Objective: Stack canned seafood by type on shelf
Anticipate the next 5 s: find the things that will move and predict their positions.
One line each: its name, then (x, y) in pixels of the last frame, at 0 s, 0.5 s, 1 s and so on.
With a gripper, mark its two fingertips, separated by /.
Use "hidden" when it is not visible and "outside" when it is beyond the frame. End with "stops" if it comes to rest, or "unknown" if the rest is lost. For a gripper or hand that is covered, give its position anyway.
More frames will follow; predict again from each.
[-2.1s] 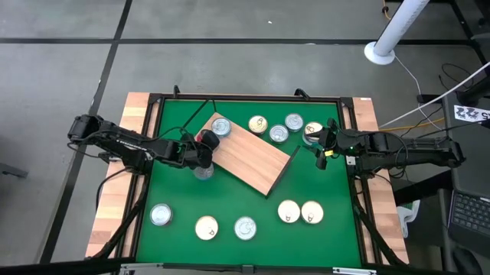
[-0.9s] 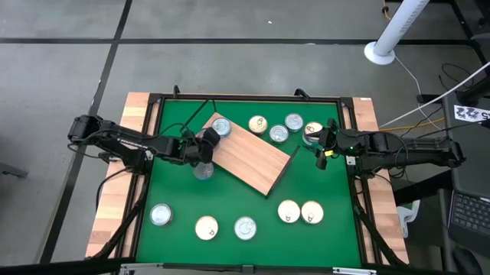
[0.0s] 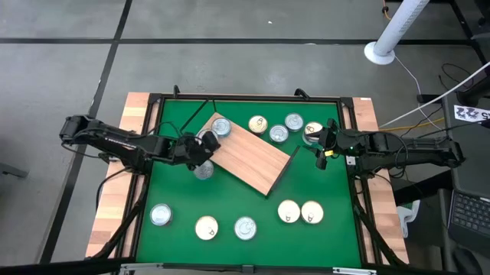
teal can with silver lid: (204, 170) (204, 170) hidden hidden (204, 170) (204, 169) (205, 169) (206, 170) (209, 172) (215, 175) (221, 177)
robot's left gripper: (214, 154)/(221, 147) (215, 170)/(222, 175) (219, 179)/(223, 189) (203, 174)/(208, 185) (206, 175)/(208, 187) (207, 174)/(208, 182) (207, 177)/(208, 180) (208, 179)/(208, 179) (212, 182)/(212, 182) (217, 182)/(217, 182) (222, 183)/(222, 184)

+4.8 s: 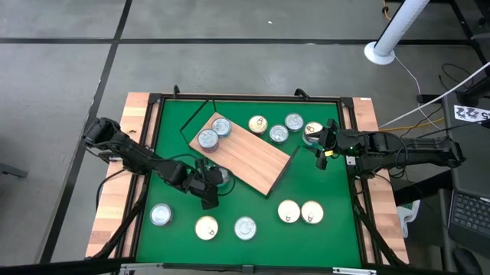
teal can with silver lid: (219, 176) (225, 178) (228, 177) (231, 167) (232, 157) (232, 145) (231, 133) (225, 125) hidden hidden hidden
robot's left gripper: (220, 183)/(220, 183) (225, 184)/(225, 184) (229, 182)/(229, 182) (232, 168)/(232, 168) (233, 163)/(233, 163) (235, 151)/(235, 151) (233, 139)/(233, 139) (227, 130)/(227, 130) (224, 128)/(224, 128) stops

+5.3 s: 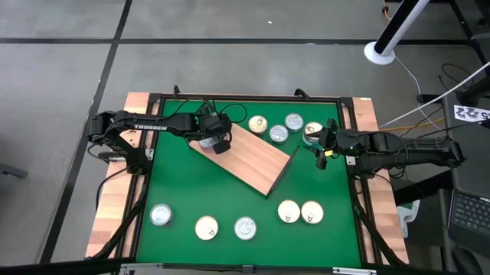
can with gold pull-tab lid: (207, 228) (207, 228) (207, 228) (207, 228) (207, 228) (207, 228) (207, 228) (207, 228) (209, 230) (213, 229) (220, 219)
robot's left gripper: (224, 125)/(225, 129) (234, 129)/(236, 136) (236, 159)/(241, 171) (227, 191)/(232, 202) (211, 208)/(218, 215) (203, 214)/(209, 220) (198, 217)/(204, 223) (196, 220)/(202, 226) (200, 224)/(202, 226) (205, 222)/(205, 222) (212, 212)/(212, 212)
robot's right gripper: (303, 145)/(306, 135) (303, 145)/(306, 135) (303, 145)/(306, 135) (303, 147)/(306, 136) (300, 160)/(299, 149) (302, 168)/(298, 156) (302, 168)/(298, 156) (302, 168)/(298, 156) (302, 168)/(298, 156) (301, 168)/(297, 156) (291, 178)/(285, 165)

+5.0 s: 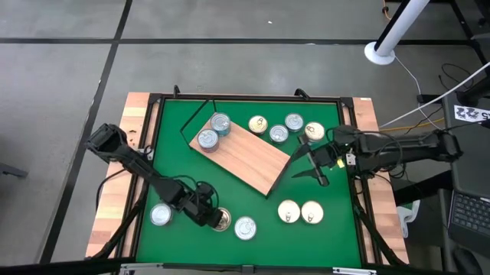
can with gold pull-tab lid: (220, 219) (223, 214) (223, 211) (219, 207) (215, 203) (212, 201) (211, 202) (211, 202) hidden hidden hidden
robot's left gripper: (212, 212)/(212, 212) (214, 208)/(214, 208) (215, 206)/(215, 206) (205, 202)/(205, 202) (204, 202)/(204, 202) (203, 210)/(203, 210) (205, 232)/(211, 236) (203, 226)/(215, 233) (202, 218)/(213, 225) (205, 214)/(217, 220) (205, 213)/(217, 221)
robot's right gripper: (291, 178)/(285, 165) (283, 202)/(277, 192) (273, 214)/(269, 206) (272, 213)/(268, 205) (272, 212)/(268, 204) (271, 210)/(268, 202) stops

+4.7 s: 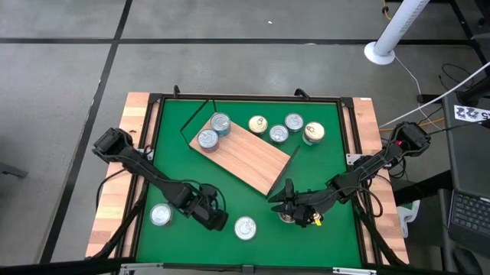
can with gold pull-tab lid: hidden (210, 203) (212, 204) (228, 192) (241, 168) (243, 143) stops
robot's left gripper: (206, 213)/(217, 220) (205, 214)/(216, 221) (210, 214)/(217, 219) (227, 201)/(233, 208) (239, 167)/(244, 174) (239, 136)/(243, 145) (241, 136)/(242, 144) (241, 137)/(241, 146) (241, 136)/(241, 148) (241, 142)/(242, 153) (242, 151)/(245, 164)
robot's right gripper: (271, 210)/(268, 202) (271, 207)/(268, 198) (271, 203)/(269, 192) (279, 195)/(278, 184) (290, 192)/(289, 180) stops

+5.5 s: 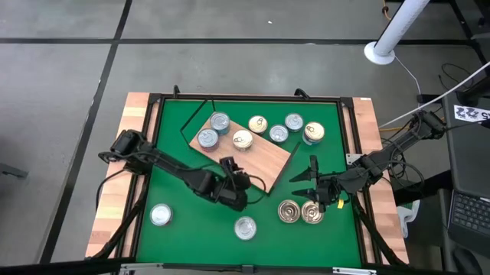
robot's left gripper: (244, 170)/(247, 184) (240, 199)/(247, 211) (231, 221)/(240, 229) (228, 221)/(238, 227) (230, 221)/(240, 226) (232, 222)/(240, 226) (233, 222)/(239, 225) (235, 225)/(237, 226) (238, 226)/(238, 226) (241, 226)/(241, 226) (243, 222)/(243, 222)

